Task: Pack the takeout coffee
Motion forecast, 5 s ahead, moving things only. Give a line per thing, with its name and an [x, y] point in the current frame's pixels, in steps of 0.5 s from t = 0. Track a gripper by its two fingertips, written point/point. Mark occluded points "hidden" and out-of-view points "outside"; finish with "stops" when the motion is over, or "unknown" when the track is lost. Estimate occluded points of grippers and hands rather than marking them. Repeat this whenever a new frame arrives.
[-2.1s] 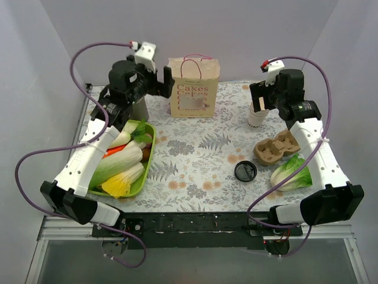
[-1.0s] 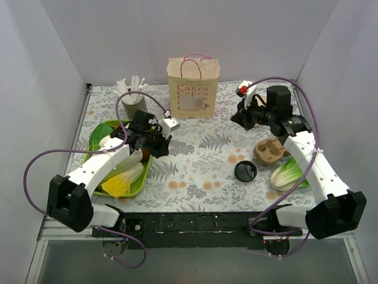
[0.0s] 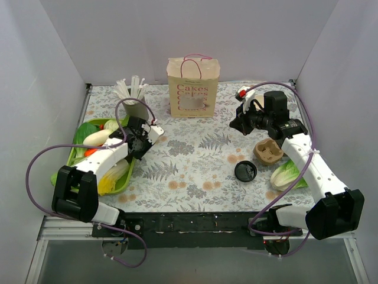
green tray of vegetables: [101, 156] [91, 156] [88, 154] stops
robot's left gripper: [141, 154]/[141, 155] [130, 156]/[130, 156] [129, 149]/[130, 149] [126, 137]/[126, 138] [145, 126]/[152, 131] [174, 137]/[183, 146] stops
robot's right gripper: [230, 124]/[230, 124] [230, 124]/[230, 124] [231, 124]/[231, 124] [231, 124]/[231, 124] [231, 119]/[232, 117] [244, 126]/[249, 120] [248, 103]/[254, 98] [254, 103]/[260, 98] [254, 109]/[258, 106] [255, 106]/[255, 106] [259, 103]/[259, 103]

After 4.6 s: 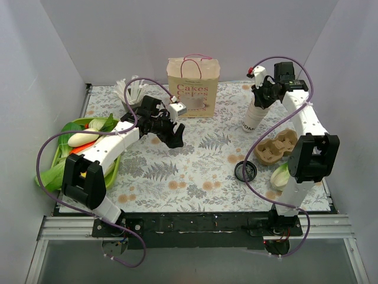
stack of white paper cups: [255, 117] [259, 113] [262, 112] [259, 115] [261, 114] [260, 116] [256, 122] [253, 128] [252, 134] stops
single white paper cup: [259, 109] [260, 108] [263, 107] [261, 109] [264, 108] [262, 111] [258, 116] [255, 122] [254, 128] stops
robot's left gripper: [175, 136]/[183, 145] [175, 136]/[184, 145] [177, 137]/[186, 145] [178, 137]/[187, 145] [181, 136]/[190, 142] [186, 129]/[198, 134] [226, 124]/[238, 121] [236, 125]/[246, 119] stops
robot's right gripper: [256, 104]/[256, 104] [259, 103]/[259, 103] [260, 103]/[260, 103] [260, 104]/[260, 104] [263, 102]/[263, 102] [258, 106]/[258, 106] [258, 113]/[258, 113] [253, 117]/[253, 117] [252, 123]/[252, 123] [253, 121]/[253, 121] [252, 119]/[252, 119]

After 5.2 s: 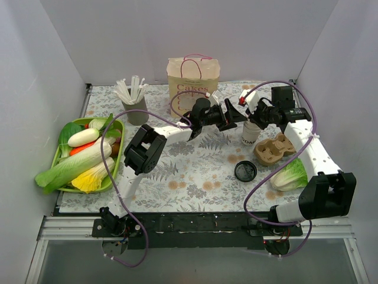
stack of white paper cups: [252, 131] [251, 127] [250, 124] stops
single white paper cup: [253, 125] [255, 117] [257, 109] [237, 124] [201, 156] [188, 160] stops
robot's left gripper: [237, 126]/[247, 119] [236, 126]/[246, 119] [237, 125]/[246, 119] [207, 129]/[219, 131] [153, 127]/[171, 132] [146, 132]/[165, 137] [149, 130]/[167, 137] [164, 129]/[176, 143] [166, 137]/[177, 151] [169, 138]/[179, 152] [169, 134]/[179, 149]
robot's right gripper: [251, 120]/[251, 120] [250, 115]/[250, 115] [252, 109]/[252, 109] [243, 101]/[243, 101] [202, 162]/[202, 162] [190, 166]/[190, 166] [196, 168]/[193, 158] [233, 169]/[233, 163] [248, 176]/[248, 171] [252, 183]/[251, 178] [252, 183]/[251, 179]

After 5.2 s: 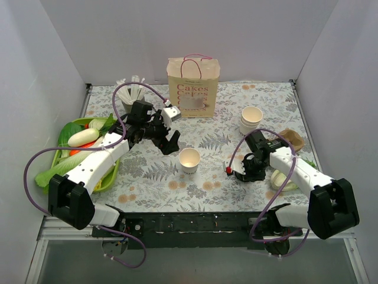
black coffee lid: [245, 171] [245, 171] [245, 171] [245, 171] [247, 169] [244, 163] [234, 150] [213, 127] [202, 133] [195, 147] [191, 151]
robot's left gripper: [169, 134]/[179, 149] [168, 134]/[179, 149] [168, 135]/[179, 149] [168, 136]/[179, 151] [168, 137]/[179, 152] [170, 137]/[180, 151] [172, 136]/[182, 151] [166, 129]/[180, 142] [159, 137]/[174, 149] [160, 140]/[174, 154] [163, 143]/[176, 157]
robot's right gripper: [252, 181]/[251, 177] [252, 180]/[251, 177] [252, 181]/[251, 178] [252, 181]/[252, 179] [252, 179]/[252, 179] [250, 171]/[250, 171] [236, 154]/[236, 154] [212, 124]/[212, 124] [201, 129]/[201, 129] [197, 142]/[197, 142] [190, 146]/[190, 146]

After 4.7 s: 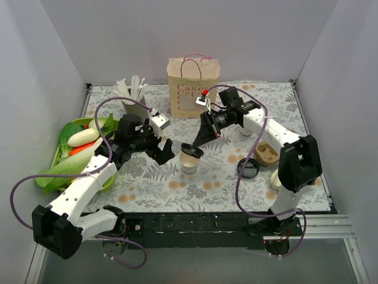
robot's left gripper: [161, 141]/[175, 155] [164, 143]/[176, 158] [169, 155]/[182, 163] [172, 158]/[186, 162] [173, 159]/[186, 162] [172, 161]/[186, 164] stops

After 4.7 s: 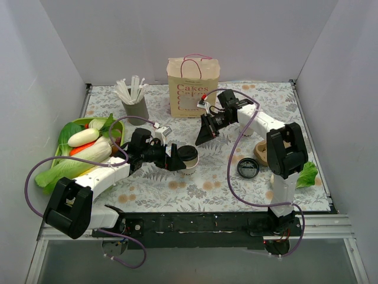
black coffee lid: [187, 153] [183, 143] [179, 133] [180, 133] [180, 133] [180, 133] [179, 132] [176, 132] [181, 141] [186, 149] [190, 156]
robot's left gripper: [174, 162]/[186, 166] [174, 162]/[186, 166] [173, 141]/[186, 149] [164, 126]/[171, 138] [174, 135]/[174, 145] [177, 140]/[177, 146] [178, 139]/[177, 140] [176, 133]/[177, 134] [185, 137]/[186, 137] [187, 149]/[187, 149] [187, 151]/[187, 151]
robot's right gripper: [195, 144]/[196, 144] [195, 144]/[196, 144] [196, 139]/[196, 138] [209, 127]/[209, 126] [220, 136]/[221, 135] [223, 137]/[224, 137] [223, 137]/[224, 137] [223, 137]/[223, 136] [215, 141]/[216, 139] [203, 155]/[203, 149] [197, 158]/[198, 152]

